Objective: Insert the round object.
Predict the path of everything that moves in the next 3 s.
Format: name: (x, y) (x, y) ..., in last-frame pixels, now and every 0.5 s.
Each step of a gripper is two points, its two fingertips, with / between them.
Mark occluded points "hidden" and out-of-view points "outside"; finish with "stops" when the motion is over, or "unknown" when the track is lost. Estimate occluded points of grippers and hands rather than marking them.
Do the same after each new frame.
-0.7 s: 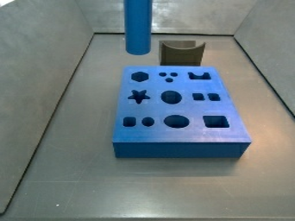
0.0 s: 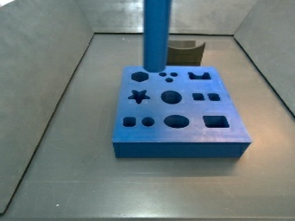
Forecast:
blue cylinder peg: (157, 20) (176, 26) (188, 50) (182, 54) (176, 64) (173, 75) (171, 84)
robot gripper: outside (162, 3)/(196, 4) (175, 35)/(208, 36) (169, 40)/(201, 41) (163, 51)/(193, 53) (161, 64)/(190, 65) (159, 73)/(188, 75)

